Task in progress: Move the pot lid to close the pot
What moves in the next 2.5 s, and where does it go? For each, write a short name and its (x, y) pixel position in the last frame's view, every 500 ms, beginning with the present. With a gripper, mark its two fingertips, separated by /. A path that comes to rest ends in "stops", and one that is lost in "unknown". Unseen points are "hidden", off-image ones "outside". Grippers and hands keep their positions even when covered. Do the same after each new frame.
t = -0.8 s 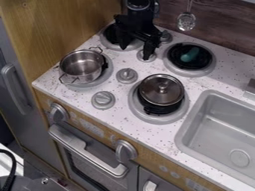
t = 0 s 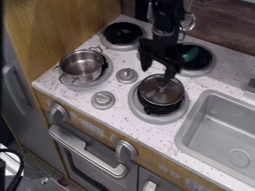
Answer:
steel pot lid: (162, 90) (162, 90) (159, 91) (138, 83) (107, 69) (82, 58)
black robot gripper: (145, 71)/(166, 83) (152, 84)/(170, 94) (153, 90)/(164, 96) (134, 84)/(141, 87) (102, 71)/(110, 73) (77, 60)/(85, 62)

